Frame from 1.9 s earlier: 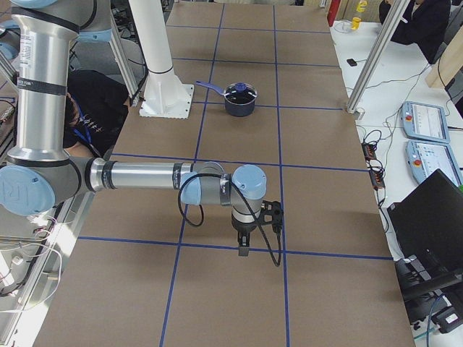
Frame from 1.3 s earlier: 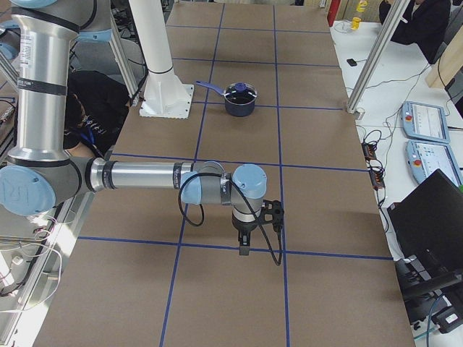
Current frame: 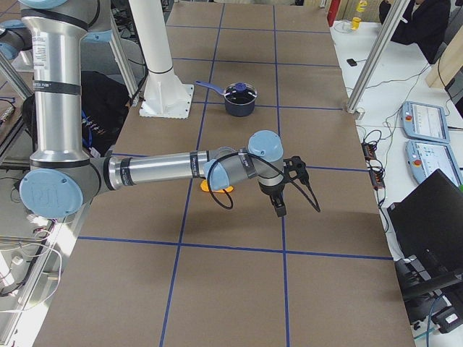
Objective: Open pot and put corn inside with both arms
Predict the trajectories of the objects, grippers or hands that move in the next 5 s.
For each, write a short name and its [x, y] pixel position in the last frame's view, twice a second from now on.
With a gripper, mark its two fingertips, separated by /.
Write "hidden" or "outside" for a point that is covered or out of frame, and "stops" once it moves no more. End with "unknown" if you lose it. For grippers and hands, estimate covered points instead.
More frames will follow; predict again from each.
glass lid with blue knob: [240, 92] [240, 92] [240, 92] [240, 92] [240, 92] [240, 92] [241, 90] [242, 85] [243, 80] [245, 67] [247, 52]
robot's left gripper: outside [269, 6]/[267, 12] [261, 38]/[260, 45] [250, 63]/[252, 72] [247, 79]/[250, 89] [240, 85]/[242, 95] [239, 86]/[241, 95] [240, 87]/[241, 95] [241, 79]/[242, 86] [251, 54]/[250, 61] [256, 36]/[252, 41]

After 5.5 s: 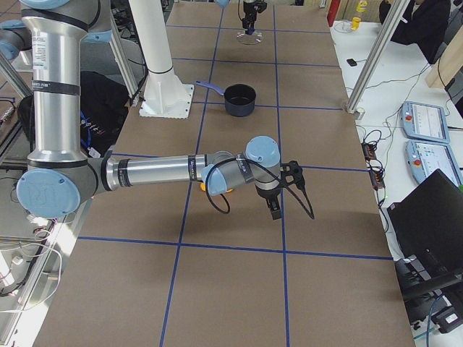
glass lid with blue knob: [250, 36] [250, 40] [250, 43] stops
yellow corn cob: [217, 187] [217, 187] [217, 187] [217, 187] [217, 187] [217, 187] [217, 187] [217, 187] [217, 187] [223, 179] [229, 171]
robot's left gripper: [252, 32]/[247, 36] [253, 37]/[248, 40] [253, 38]/[249, 42] [255, 37]/[249, 43] [265, 18]/[258, 24] outside outside stops
robot's right gripper: [268, 193]/[275, 215] [267, 193]/[275, 215] [267, 193]/[274, 216] [267, 193]/[274, 216] [268, 191]/[275, 214] [268, 179]/[273, 201] [252, 168]/[253, 188] [233, 173]/[232, 191] [219, 176]/[218, 192] [216, 184]/[215, 194] [221, 175]/[220, 183]

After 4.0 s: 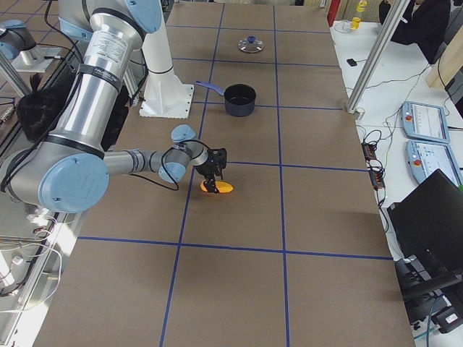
yellow corn cob: [217, 187] [223, 178] [229, 170] [236, 155] [242, 125] [249, 95] [241, 97] stops
robot's right gripper: [219, 177]/[218, 192] [216, 184]/[216, 193] [221, 175]/[221, 182] [241, 152]/[241, 160] [257, 118]/[257, 125] [249, 93]/[249, 99] [241, 88]/[240, 96] [249, 84]/[248, 96] [277, 95]/[281, 108] [289, 139]/[298, 155] [264, 198]/[271, 220]

